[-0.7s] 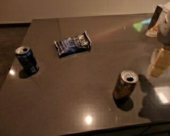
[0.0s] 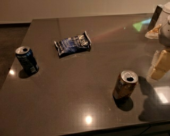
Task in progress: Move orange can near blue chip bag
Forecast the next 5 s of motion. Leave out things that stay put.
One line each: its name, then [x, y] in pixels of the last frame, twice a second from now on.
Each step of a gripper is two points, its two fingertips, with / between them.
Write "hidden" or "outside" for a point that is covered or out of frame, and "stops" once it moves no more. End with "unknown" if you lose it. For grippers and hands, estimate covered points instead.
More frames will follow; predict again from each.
orange soda can: [125, 85] [125, 85] [125, 85] [125, 85] [125, 85] [124, 84] [121, 78] [115, 70] [107, 61] [100, 53] [94, 49]
robot gripper: [146, 36]/[148, 80] [138, 43]/[143, 89] [131, 50]/[138, 97] [125, 56]/[134, 103] [123, 62]/[129, 97] [120, 69]/[124, 90] [117, 64]/[120, 82] [112, 56]/[113, 73] [104, 48]/[104, 62] [97, 41]/[96, 53] [91, 38]/[90, 49]

